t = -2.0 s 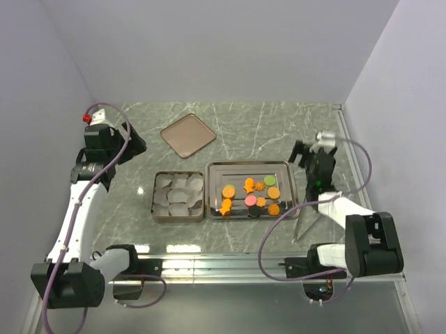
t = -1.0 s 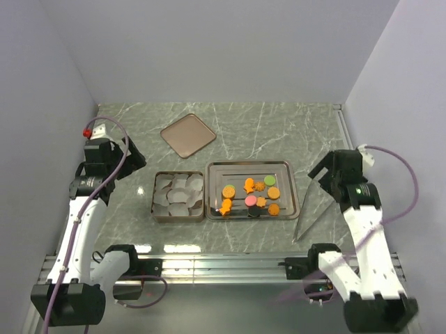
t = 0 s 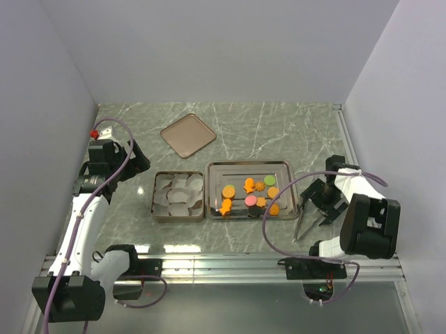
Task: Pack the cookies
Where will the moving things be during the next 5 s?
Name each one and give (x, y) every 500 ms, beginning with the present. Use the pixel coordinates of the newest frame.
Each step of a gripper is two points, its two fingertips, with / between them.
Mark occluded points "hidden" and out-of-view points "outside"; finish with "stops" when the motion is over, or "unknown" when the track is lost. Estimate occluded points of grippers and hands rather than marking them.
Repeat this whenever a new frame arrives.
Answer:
metal tongs: (311, 213) (316, 200) (321, 186) (316, 184) (310, 158) (289, 165) (254, 188) (243, 195) (239, 194) (240, 189) (236, 180)
robot's right gripper: (302, 208)/(319, 224) (310, 198)/(324, 210) (314, 183)/(328, 192) (311, 184)/(318, 188) (305, 154)/(312, 157) (279, 168)/(290, 171) (246, 195)/(261, 195) (238, 201)/(253, 199) (234, 199)/(249, 197) (236, 199)/(246, 197) (236, 185)/(246, 184)

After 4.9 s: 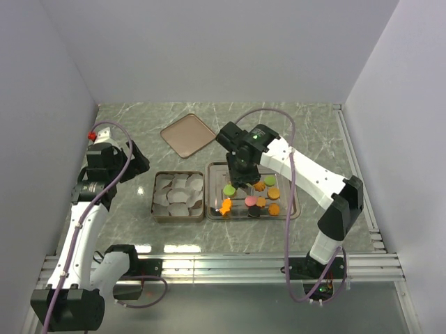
metal tongs: (240, 181) (208, 174) (203, 182) (205, 180) (236, 179) (240, 194) (236, 191) (230, 183) (212, 164) (202, 163) (211, 178)
round orange cookie: hidden (196, 164) (194, 178) (196, 184) stops
round green cookie: (229, 190) (229, 190) (229, 190) (229, 190) (229, 190) (229, 190) hidden hidden hidden hidden (86, 144)
robot's right gripper: (237, 188)/(247, 186) (206, 179)/(216, 176) (202, 186)/(212, 183) (202, 184)/(215, 180) (231, 183)/(245, 181) (238, 200)/(251, 197) (230, 198)/(242, 195) (233, 198)/(242, 196) (210, 164)/(219, 163) (197, 175)/(206, 173) (228, 184)/(242, 182)

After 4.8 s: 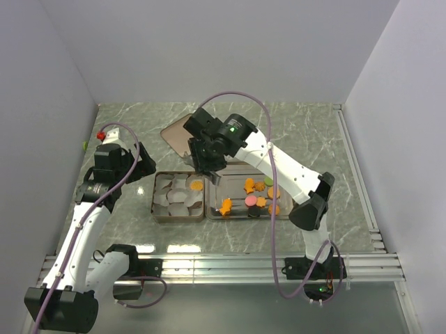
metal tongs: (201, 168) (230, 198) (231, 207) (228, 210) (220, 190) (202, 173) (189, 180) (188, 179) (196, 176) (247, 179) (270, 185)
orange fish-shaped cookie: (226, 207) (226, 207) hidden (222, 208) (211, 184) (188, 165) (178, 179) (178, 183) stops
robot's right gripper: (199, 173)/(211, 171) (242, 202)/(256, 200) (227, 210)/(241, 207) (226, 220)/(234, 217) (224, 190)/(231, 188) (194, 167)/(201, 166) (188, 187)/(195, 185) (187, 185)/(197, 184) (187, 182)/(199, 181) (239, 177)/(251, 177) (265, 192)/(277, 193)

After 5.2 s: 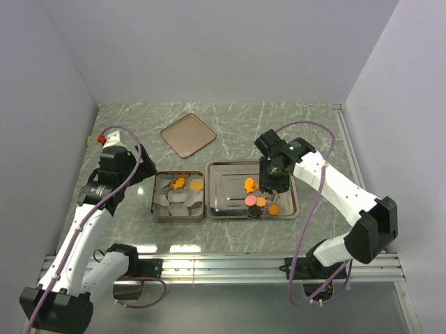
metal tongs: (270, 186) (262, 181) (257, 176) (252, 186) (252, 195) (251, 193) (250, 193) (249, 194) (240, 178) (199, 184) (188, 190)
orange fish-shaped cookie: (249, 185) (249, 185) (248, 185) (247, 186) (243, 186) hidden hidden hidden (230, 172) (187, 181) (175, 189)
robot's right gripper: (263, 191)/(275, 192) (256, 185)/(268, 185) (250, 180)/(262, 180) (247, 190)/(257, 190) (249, 196)/(259, 195) (246, 201)/(258, 199) (247, 202)/(258, 199) (245, 199)/(254, 197) (240, 186)/(247, 185) (195, 184)/(203, 182) (186, 199)/(193, 196)

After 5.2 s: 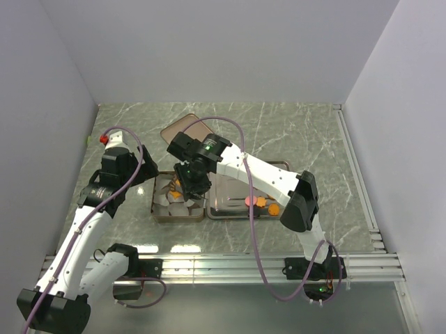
metal tongs: (188, 193) (200, 189) (229, 193) (260, 204) (258, 206) (255, 208) (249, 205) (247, 210) (242, 201) (238, 195) (239, 199)
robot's right gripper: (186, 200)/(195, 197) (186, 199)/(197, 196) (231, 189)/(242, 187) (257, 211)/(268, 210) (252, 211)/(263, 210) (250, 211)/(261, 210) (244, 209)/(256, 207) (247, 217)/(256, 214) (241, 205)/(250, 202) (236, 203)/(249, 198) (239, 207)/(252, 202)

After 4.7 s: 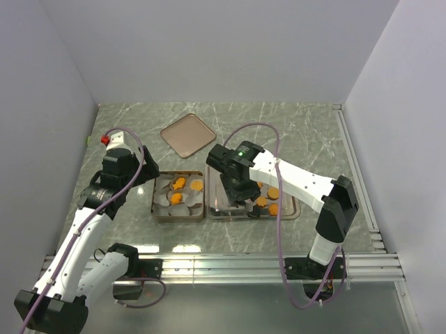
metal tongs: (238, 197) (240, 201) (239, 199) (214, 178) (185, 184) (172, 185) (174, 182) (184, 174) (231, 170) (264, 190) (264, 190)
round pink cookie: hidden hidden hidden (201, 168) (168, 179) (153, 185) (159, 184) (163, 184) stops
robot's right gripper: (238, 206)/(252, 201) (240, 209)/(252, 203) (244, 211)/(252, 207) (206, 179)/(216, 177) (171, 186)/(181, 185) (165, 188)/(175, 188) (170, 184)/(183, 183) (173, 179)/(186, 179) (234, 179)/(247, 179) (258, 197)/(272, 197) (261, 198)/(275, 198)

